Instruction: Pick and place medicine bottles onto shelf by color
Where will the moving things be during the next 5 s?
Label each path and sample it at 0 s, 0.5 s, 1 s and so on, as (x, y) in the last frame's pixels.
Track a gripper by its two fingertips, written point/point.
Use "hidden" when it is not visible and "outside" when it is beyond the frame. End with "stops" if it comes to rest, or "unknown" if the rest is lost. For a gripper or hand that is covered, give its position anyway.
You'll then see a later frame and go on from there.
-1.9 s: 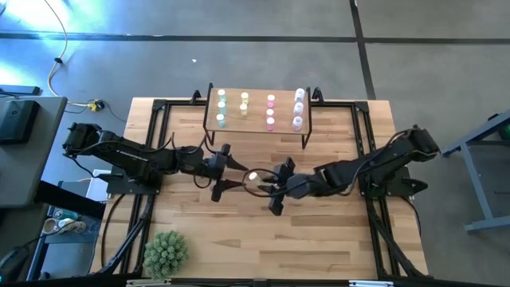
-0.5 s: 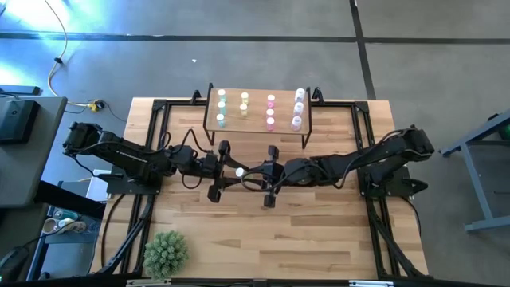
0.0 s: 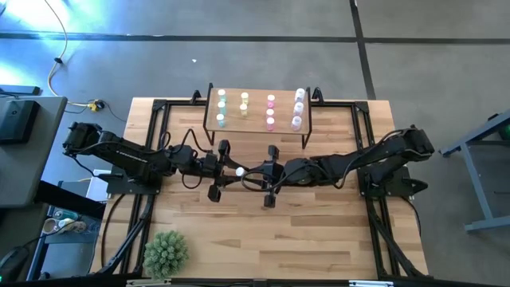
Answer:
yellow bottle with white cap: (241, 173) (242, 169) (243, 166) (243, 163) (243, 164) (243, 164) (245, 163) (245, 161) (245, 158) (244, 148) (244, 145)
robot's left gripper: (249, 171)/(247, 178) (249, 168)/(249, 174) (247, 159)/(248, 165) (248, 160)/(248, 166) (248, 162)/(249, 168) (248, 162)/(249, 168) (249, 161)/(249, 167) (248, 159)/(249, 165) (247, 156)/(248, 161) (247, 145)/(248, 150) (246, 143)/(247, 149)
robot's right gripper: (246, 178)/(246, 172) (247, 177)/(249, 167) (260, 167)/(263, 157) (254, 168)/(256, 158) (252, 174)/(253, 164) (252, 169)/(253, 168) (251, 168)/(251, 168) (257, 163)/(257, 162) (253, 151)/(255, 140) (248, 139)/(248, 128) (243, 147)/(243, 136)

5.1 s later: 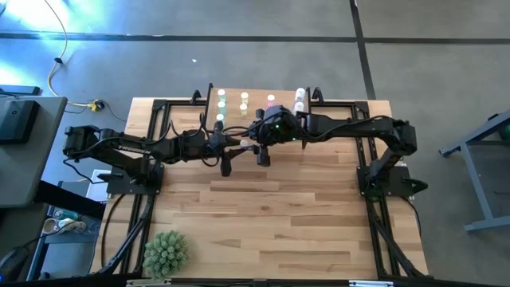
yellow bottle with white cap: (244, 145) (244, 144) (245, 143) (245, 143) (245, 143) (246, 139) (247, 128) (241, 126) (241, 130) (241, 136) (242, 126)
robot's left gripper: (246, 143)/(247, 149) (246, 143)/(247, 148) (246, 141)/(247, 147) (246, 141)/(247, 147) (246, 140)/(248, 148) (245, 138)/(248, 150) (237, 133)/(240, 145) (227, 136)/(229, 148) (222, 142)/(224, 153) stops
robot's right gripper: (243, 148)/(243, 138) (243, 146)/(244, 136) (243, 146)/(244, 138) (244, 145)/(244, 139) (244, 145)/(244, 139) (245, 141)/(246, 135) (246, 131)/(246, 124) (238, 127)/(239, 121) (241, 134)/(242, 129) (239, 143)/(240, 137) (239, 130)/(241, 124)

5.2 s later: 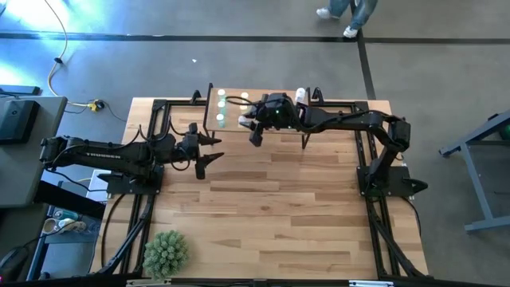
robot's left gripper: (222, 142)/(224, 153) (222, 141)/(224, 152) (222, 141)/(224, 152) (222, 141)/(224, 152) (222, 141)/(224, 152) (222, 141)/(224, 152) (222, 141)/(224, 153) (224, 154)/(224, 165) (223, 166)/(221, 176) (214, 163)/(212, 174) (200, 161)/(197, 171)
robot's right gripper: (241, 123)/(243, 118) (240, 115)/(242, 110) (242, 123)/(243, 118) (241, 124)/(243, 119) (241, 125)/(243, 119) (241, 123)/(243, 116) (243, 121)/(246, 114) (258, 121)/(260, 114) (279, 134)/(281, 127) (311, 141)/(313, 133) (324, 150)/(324, 143)

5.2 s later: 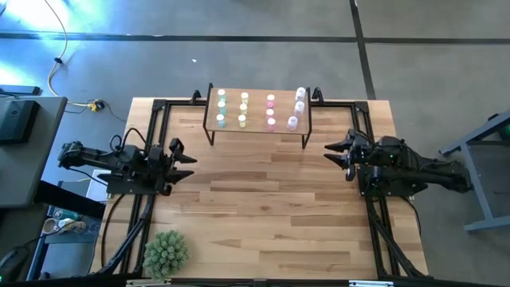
robot's right gripper: (324, 154)/(324, 148) (322, 156)/(322, 150) (317, 137)/(319, 131) (299, 119)/(304, 114) (288, 118)/(288, 118) (283, 121)/(283, 121) (287, 121)/(287, 121) (293, 119)/(293, 119) (288, 130)/(288, 130) (286, 144)/(286, 143) (296, 144)/(296, 143)

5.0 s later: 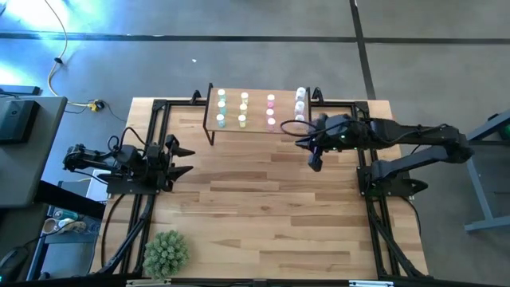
robot's left gripper: (196, 154)/(194, 167) (195, 160)/(194, 164) (195, 166)/(195, 166) stops
robot's right gripper: (296, 144)/(296, 143) (312, 152)/(312, 151) (317, 158)/(318, 157) (321, 158)/(321, 157) (317, 163)/(317, 162) stops

